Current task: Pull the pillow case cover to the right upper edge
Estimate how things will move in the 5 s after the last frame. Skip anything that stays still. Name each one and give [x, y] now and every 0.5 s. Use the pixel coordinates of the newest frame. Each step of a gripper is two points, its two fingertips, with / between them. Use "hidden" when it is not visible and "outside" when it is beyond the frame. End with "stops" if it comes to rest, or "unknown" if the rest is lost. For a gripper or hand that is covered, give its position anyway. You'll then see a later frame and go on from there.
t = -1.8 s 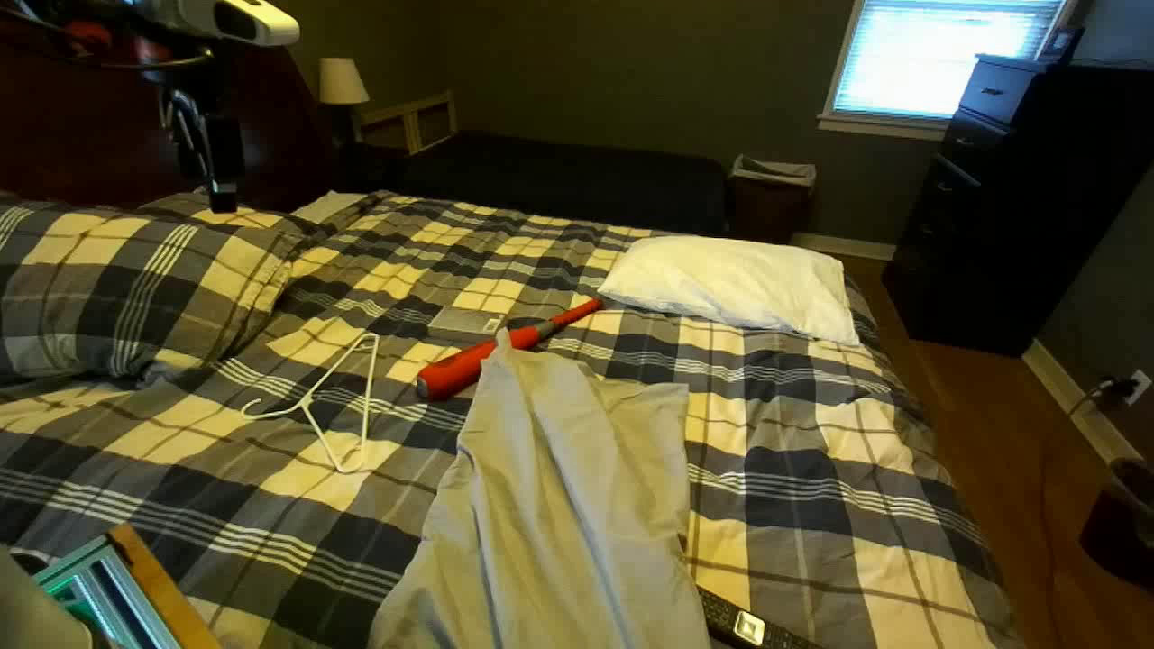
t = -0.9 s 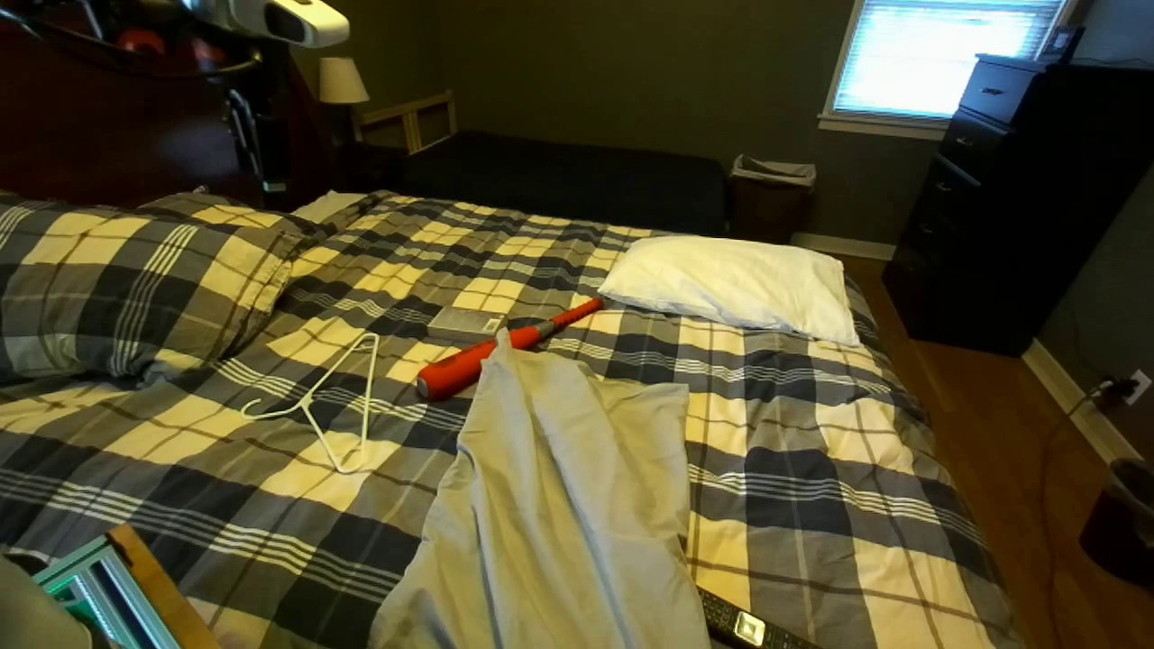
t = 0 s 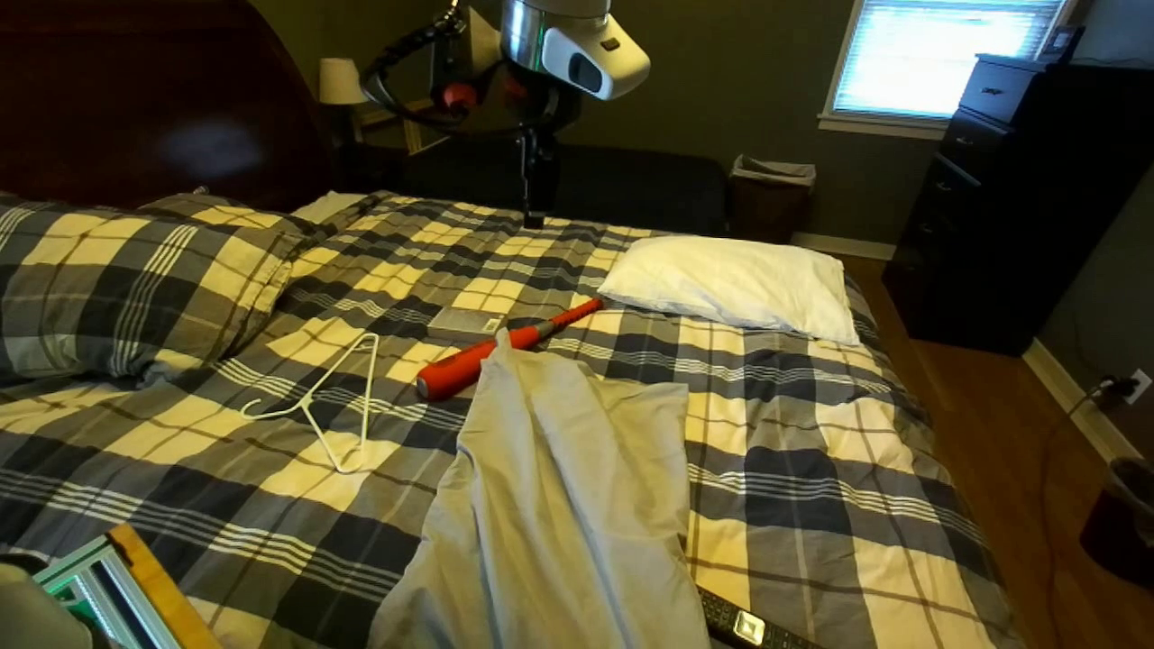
gripper: [535, 229]/[528, 181] [539, 232]/[530, 187] [632, 330]/[611, 298] [700, 395]/[671, 372] [703, 387]/[674, 366] [724, 386]/[681, 367] [745, 380]/[691, 368] [754, 374]/[700, 365] [770, 367]/[718, 366] [699, 373]/[656, 370] [699, 366]/[657, 363]

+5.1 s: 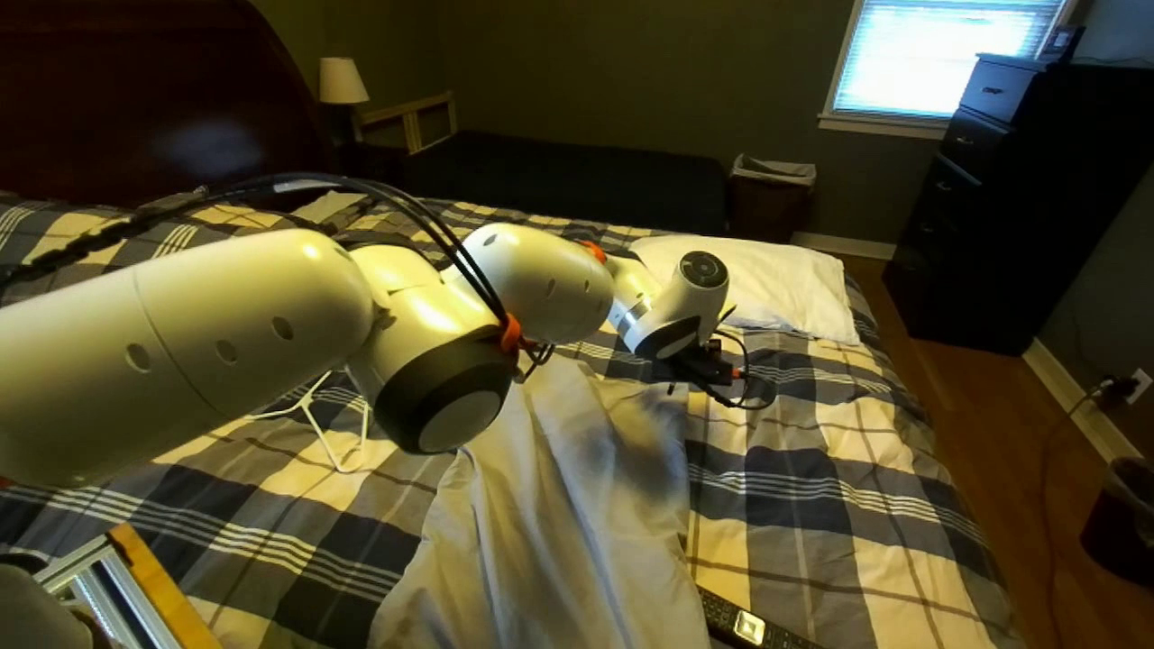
gripper: [699, 367]/[657, 364] [704, 379]/[663, 372] [695, 390]/[655, 378] [689, 400]/[654, 385] [672, 401]/[660, 395] [700, 392]/[674, 383] [710, 401]/[669, 389] [698, 407]/[661, 393] [681, 408]/[661, 400] [666, 401]/[665, 401] [697, 375]/[697, 375]

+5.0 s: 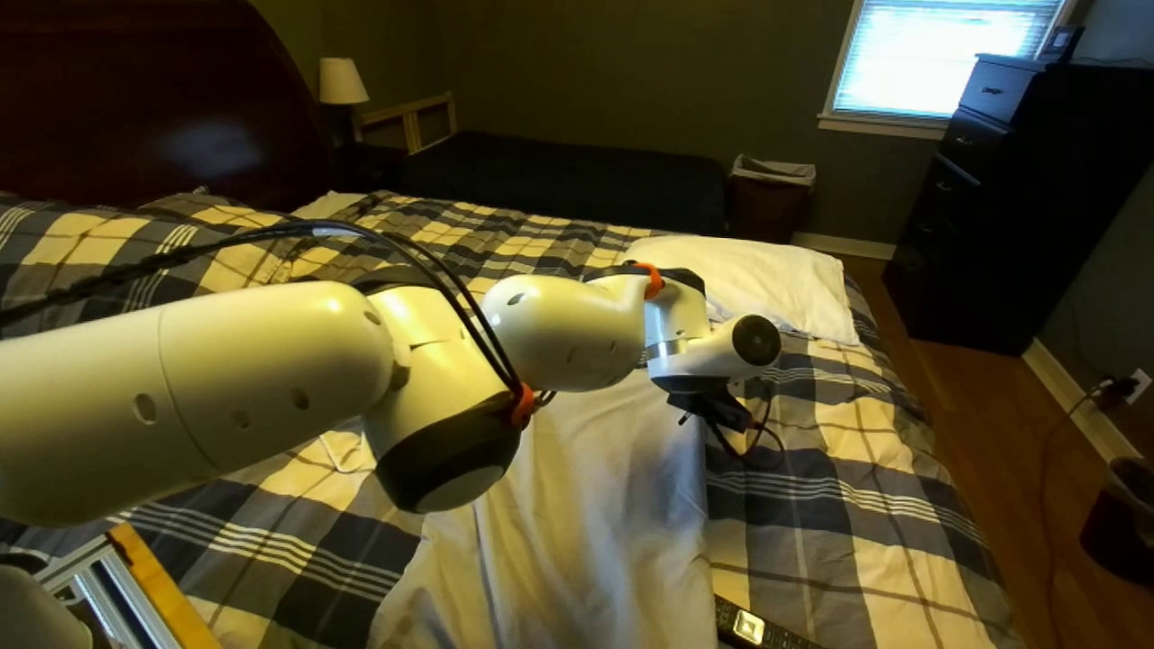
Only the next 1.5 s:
gripper: [697, 375]/[697, 375] [732, 346]/[731, 346] [766, 345]/[754, 337] [753, 378]/[719, 358]

